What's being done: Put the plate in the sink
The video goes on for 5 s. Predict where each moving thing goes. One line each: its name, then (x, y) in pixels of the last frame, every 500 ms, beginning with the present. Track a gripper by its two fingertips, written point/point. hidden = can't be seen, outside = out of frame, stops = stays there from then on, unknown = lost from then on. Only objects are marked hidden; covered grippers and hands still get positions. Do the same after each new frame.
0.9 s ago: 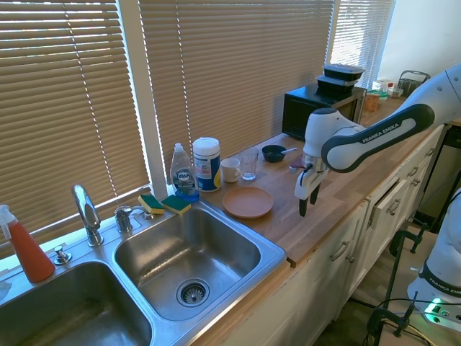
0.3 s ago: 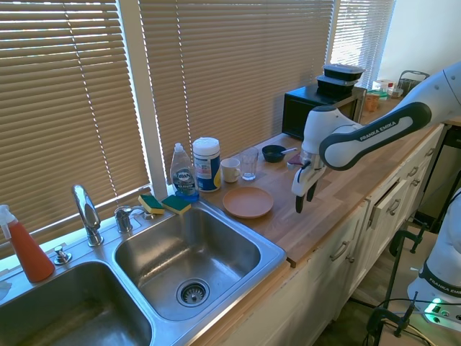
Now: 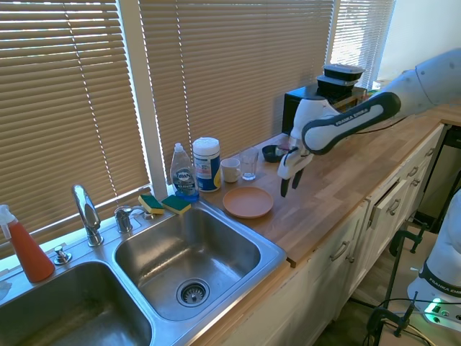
orange plate: (248, 202) (248, 202) (248, 202) (248, 202) (246, 204) (244, 205) (245, 201) (245, 196) (232, 201) (212, 218) (190, 259)
gripper: (295, 191)/(284, 199) (273, 187)/(263, 192) (264, 191)/(254, 195) (260, 193)/(250, 198) (255, 196)/(249, 198) (254, 198)/(252, 199) (255, 196)/(255, 196) (254, 187)/(254, 187) (245, 189)/(245, 189) (220, 201)/(220, 201) (198, 242)/(198, 242)

